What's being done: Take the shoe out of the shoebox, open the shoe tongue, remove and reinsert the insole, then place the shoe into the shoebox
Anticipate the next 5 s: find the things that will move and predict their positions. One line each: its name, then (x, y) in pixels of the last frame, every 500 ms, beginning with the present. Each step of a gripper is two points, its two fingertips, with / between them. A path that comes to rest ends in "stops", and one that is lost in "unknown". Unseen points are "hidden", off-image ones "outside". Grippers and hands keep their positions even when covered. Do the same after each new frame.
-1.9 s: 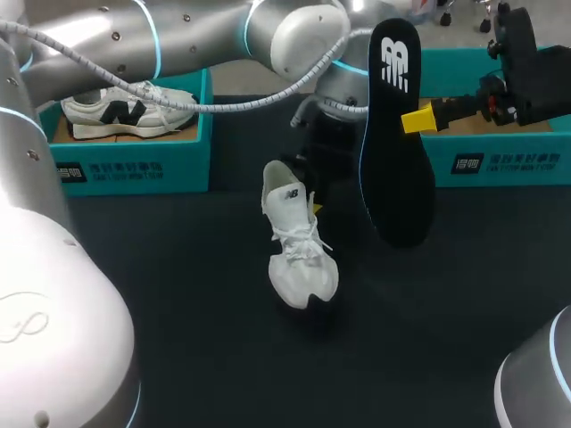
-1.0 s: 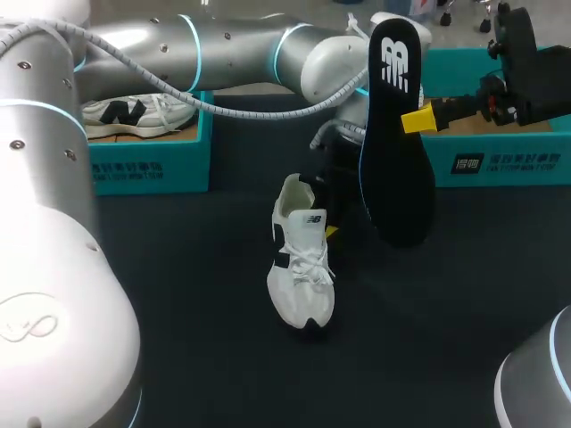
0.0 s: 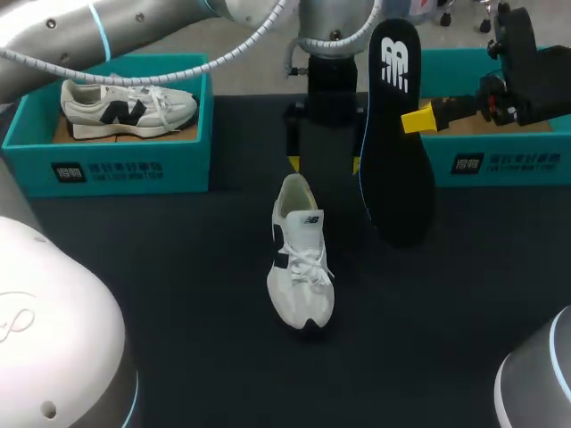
black and blue insole: (396, 137) (405, 124) (415, 107) (425, 85) (420, 72) (397, 51) (371, 60) (349, 74) (343, 74) (336, 74) (330, 76)
left gripper: (297, 172)/(353, 175) (295, 163)/(350, 155) (294, 152)/(347, 133) (294, 130)/(341, 97) (300, 111)/(331, 71) (313, 104)/(327, 59) (324, 101)/(332, 55) (333, 97)/(339, 57) (337, 88)/(341, 73) (332, 84)/(335, 78) (326, 84)/(328, 78)
right gripper: (402, 124)/(404, 128) (411, 109)/(413, 113) (421, 89)/(423, 93) (430, 62)/(432, 67) (423, 50)/(426, 56) (400, 31)/(403, 38) (374, 37)/(378, 44) (354, 48)/(357, 54) (348, 50)/(352, 56) (360, 42)/(364, 66) (377, 38)/(382, 78)

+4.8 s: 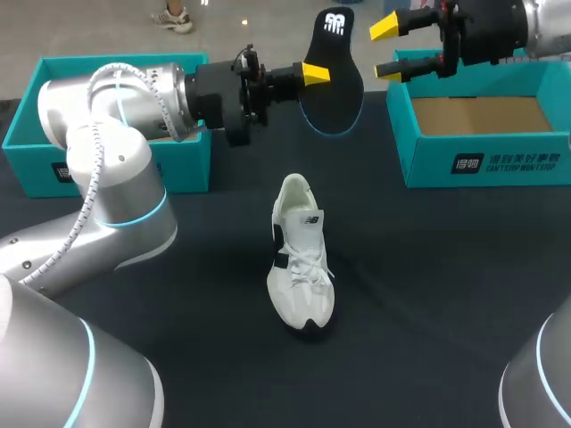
black and blue insole: (332, 75) (328, 77) (324, 78) (321, 79) (319, 77) (317, 76) (312, 73) (313, 80) (316, 90) (323, 98) (326, 104)
left gripper: (327, 84)/(330, 78) (323, 85)/(326, 79) (319, 87)/(322, 80) (316, 86)/(319, 81) (315, 82)/(317, 82) (314, 77)/(316, 82) (309, 70)/(310, 76) (306, 69)/(308, 70) (307, 75)/(308, 73) (312, 80)/(314, 77) (314, 84)/(317, 80)
right gripper: (370, 35)/(376, 74) (387, 43)/(391, 85) (404, 51)/(407, 95) (414, 55)/(417, 102) (414, 55)/(417, 102) (414, 55)/(417, 102) (414, 55)/(417, 102) (414, 55)/(417, 102) (409, 55)/(417, 99) (389, 51)/(414, 87) (359, 47)/(403, 71)

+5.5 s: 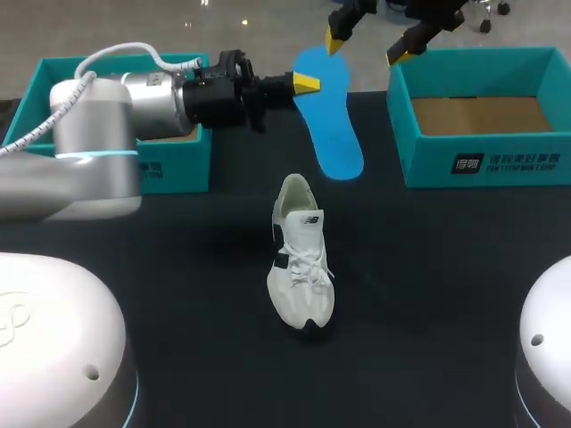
black and blue insole: (328, 111) (325, 111) (323, 111) (323, 111) (322, 112) (320, 113) (319, 114) (317, 113) (315, 113) (312, 109) (309, 101)
left gripper: (318, 90)/(320, 86) (318, 89)/(321, 84) (318, 88)/(321, 83) (317, 88)/(320, 84) (316, 89)/(319, 85) (315, 91)/(317, 86) (313, 91)/(315, 86) (311, 89)/(313, 85) (307, 89)/(310, 85) (305, 86)/(307, 82) (302, 80)/(305, 76)
right gripper: (329, 52)/(389, 62) (303, 66)/(371, 63) (290, 74)/(362, 66) (283, 73)/(356, 65) (281, 67)/(354, 63) (298, 54)/(368, 62) (327, 52)/(389, 72) (350, 50)/(396, 83) (368, 52)/(392, 96) (377, 58)/(390, 107) (382, 61)/(390, 112)

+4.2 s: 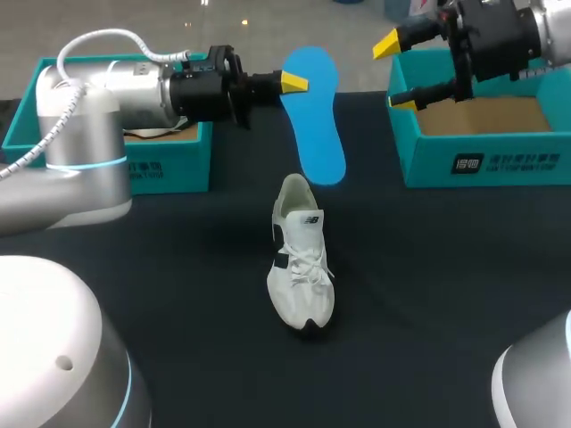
black and blue insole: (314, 113) (311, 105) (307, 98) (305, 91) (304, 84) (303, 77) (302, 74) (302, 78) (303, 81) (305, 84) (310, 84)
left gripper: (306, 90)/(309, 86) (304, 84)/(306, 80) (302, 77)/(303, 74) (300, 74)/(302, 72) (299, 72)/(301, 72) (298, 71)/(299, 74) (298, 75)/(300, 80) (299, 82)/(301, 82) (300, 87)/(303, 80) (301, 90)/(304, 84) (306, 90)/(308, 84)
right gripper: (374, 55)/(390, 104) (379, 59)/(390, 109) (383, 63)/(390, 114) (385, 64)/(390, 116) (385, 64)/(390, 116) (385, 64)/(390, 116) (385, 64)/(390, 116) (385, 64)/(390, 116) (385, 64)/(390, 116) (385, 64)/(390, 116) (380, 64)/(386, 114)

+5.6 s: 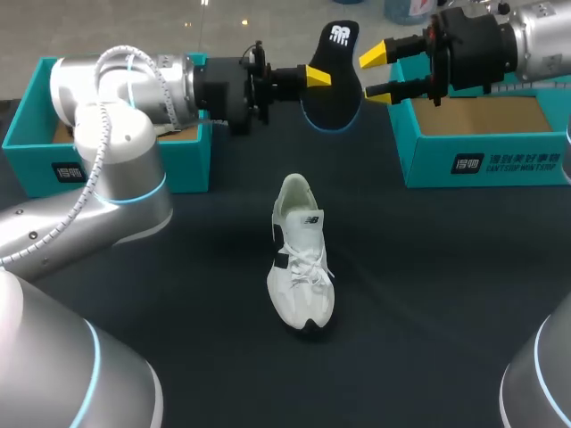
black and blue insole: (333, 78) (342, 77) (350, 75) (352, 78) (353, 77) (354, 72) (355, 67) (343, 60) (334, 55) (321, 60) (302, 77)
left gripper: (328, 87)/(331, 81) (337, 86)/(340, 79) (345, 82)/(348, 76) (344, 92)/(347, 79) (322, 113)/(326, 75) (274, 128)/(282, 91) (226, 142)/(238, 108) (200, 148)/(216, 117) (188, 150)/(206, 121) stops
right gripper: (360, 63)/(365, 95) (355, 67)/(360, 98) (352, 74)/(357, 98) (354, 82)/(356, 88) (354, 81)/(357, 87) (356, 78)/(358, 84) (357, 75)/(358, 81) (345, 70)/(347, 75) (336, 67)/(338, 71) (322, 77)/(324, 81) (302, 98)/(304, 102)

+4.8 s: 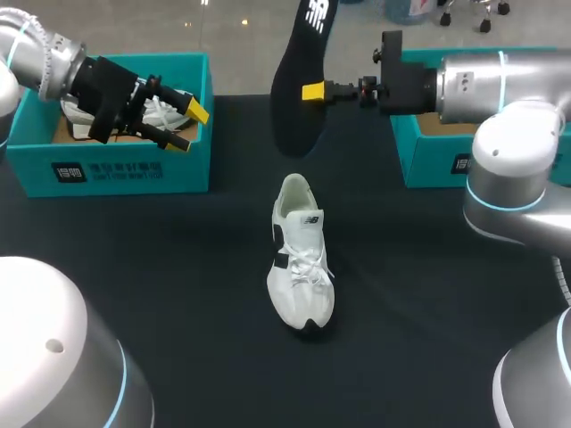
black and blue insole: (302, 70) (301, 86) (300, 101) (297, 113) (293, 121) (286, 141) (283, 140) (282, 134) (287, 142) (291, 147) (292, 140)
right gripper: (302, 93)/(304, 96) (302, 107)/(304, 110) (301, 121)/(302, 124) (297, 132)/(299, 136) (293, 141)/(295, 144) (287, 160)/(289, 164) (285, 159)/(286, 163) (284, 154)/(286, 157) (288, 161)/(290, 165) (292, 166)/(294, 170) (294, 161)/(296, 164)

